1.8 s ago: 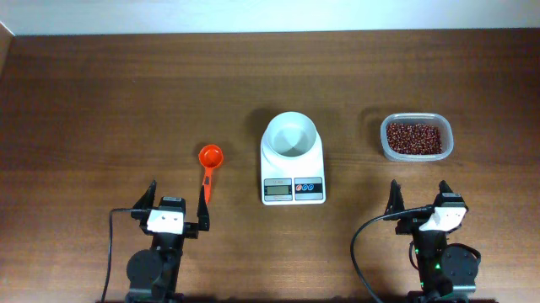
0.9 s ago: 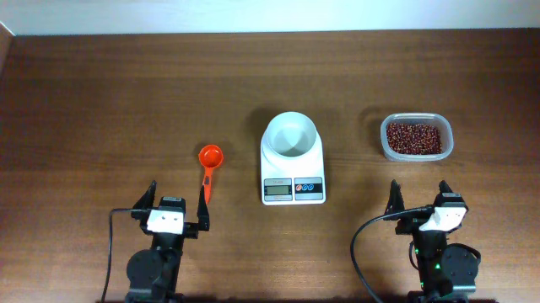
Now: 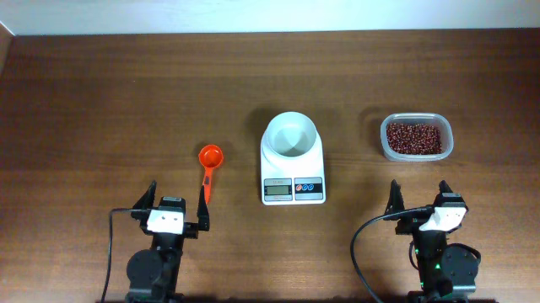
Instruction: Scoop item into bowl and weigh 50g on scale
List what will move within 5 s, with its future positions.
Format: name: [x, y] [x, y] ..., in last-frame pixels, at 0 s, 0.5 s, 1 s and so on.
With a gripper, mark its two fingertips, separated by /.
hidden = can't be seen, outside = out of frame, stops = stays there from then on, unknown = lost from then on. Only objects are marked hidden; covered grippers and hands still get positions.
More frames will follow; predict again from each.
orange measuring scoop: [210, 167] [210, 167] [210, 167] [210, 167] [210, 167] [210, 167] [210, 167] [210, 167] [210, 167] [218, 137] [227, 119]
robot's left gripper: [156, 183]/[202, 187] [156, 183]/[202, 187] [155, 182]/[201, 187] [156, 183]/[202, 187] [151, 184]/[198, 188] [187, 168]/[224, 170] [197, 172]/[212, 172] [199, 181]/[223, 181] [208, 174]/[214, 174] [204, 126]/[209, 123] [231, 132]/[234, 127]
robot's right gripper: [396, 182]/[440, 182] [396, 182]/[440, 182] [396, 182]/[440, 182] [396, 182]/[440, 182] [396, 182]/[440, 182] [396, 182]/[440, 182] [396, 182]/[440, 182] [396, 182]/[440, 182] [396, 182]/[440, 182] [396, 182]/[440, 182] [389, 180]/[433, 174]

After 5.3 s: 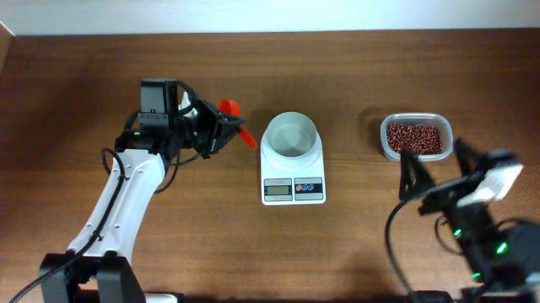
orange measuring scoop: [235, 119] [238, 120] [248, 127] [257, 133] [257, 130] [263, 128] [288, 128] [386, 109] [442, 123] [431, 132] [426, 136]
robot's left gripper: [241, 127]/[242, 121] [244, 127]/[245, 122] [261, 144]/[262, 138] [265, 145]/[266, 139] [266, 140]/[267, 133] [271, 137]/[271, 131] [263, 148]/[280, 117] [260, 140]/[282, 119] [257, 139]/[281, 120] [255, 138]/[281, 125] [250, 137]/[279, 133]
robot's right gripper: [406, 143]/[455, 135] [362, 115]/[381, 114] [270, 145]/[295, 142] [267, 145]/[277, 145] [266, 138]/[272, 139] [268, 139]/[269, 139] [287, 142]/[287, 142] [404, 111]/[404, 111] [446, 124]/[446, 124] [437, 128]/[437, 128] [427, 134]/[427, 134]

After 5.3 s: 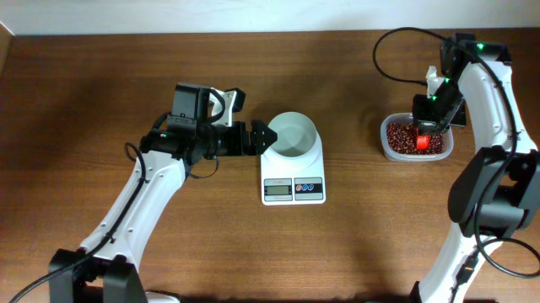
robot's left gripper: [245, 139]/[276, 137] [245, 141]/[275, 140] [266, 168]/[266, 168] [300, 194]/[300, 194] [302, 192]/[302, 192] [300, 186]/[300, 186] [301, 186]/[301, 186] [302, 204]/[302, 204] [289, 156]/[289, 156] [162, 100]/[162, 100] [211, 145]/[211, 145]
robot's right gripper: [422, 133]/[422, 133] [419, 131]/[435, 133] [446, 111]/[489, 120] stops

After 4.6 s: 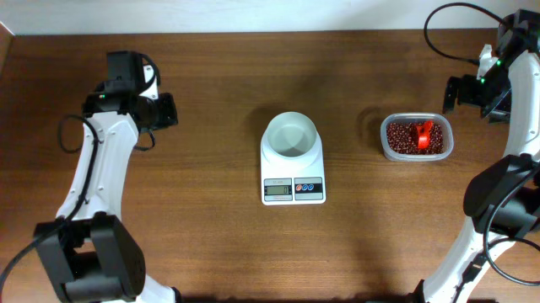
robot's left gripper: [165, 116]/[165, 116] [229, 156]/[229, 156] [260, 179]/[277, 206] [255, 173]/[276, 207] [255, 173]/[276, 207] [255, 173]/[276, 207] [255, 173]/[276, 207] [253, 172]/[274, 206] [250, 170]/[271, 205] stops

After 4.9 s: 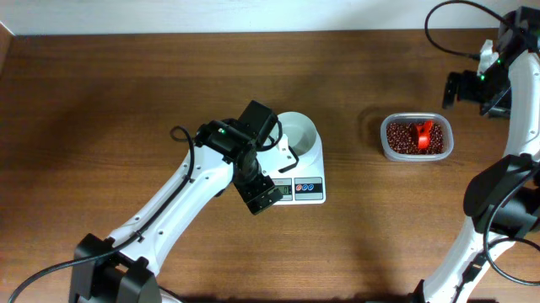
orange measuring scoop: [424, 135] [424, 135] [423, 137] [428, 136] [433, 136] [419, 138] [415, 139] hidden hidden hidden [436, 134]
robot's right gripper: [445, 105]/[487, 115] [454, 99]/[486, 106] [405, 137]/[431, 140] [417, 129]/[434, 130] [418, 128]/[449, 133] [426, 119]/[456, 128] [370, 128]/[401, 126] [382, 148]/[400, 147] [397, 141]/[408, 140] [435, 136]/[435, 137] [443, 136]/[443, 136]

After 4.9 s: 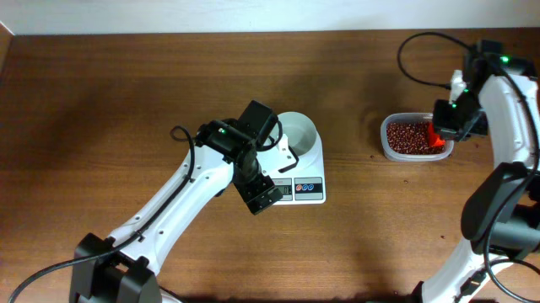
orange measuring scoop: [436, 134] [433, 133] [424, 132] [422, 132] [430, 137] [434, 134] [433, 132] [402, 125] [353, 120] [312, 124] [303, 125]
robot's right gripper: [442, 137]/[445, 138] [438, 133]/[438, 133] [414, 140]/[415, 140] [425, 135]/[425, 135] [439, 143]/[439, 143] [441, 140]/[442, 140] [441, 137]/[441, 137] [438, 130]/[439, 130] [364, 127]/[364, 127] [317, 131]/[317, 131] [313, 123]/[313, 123]

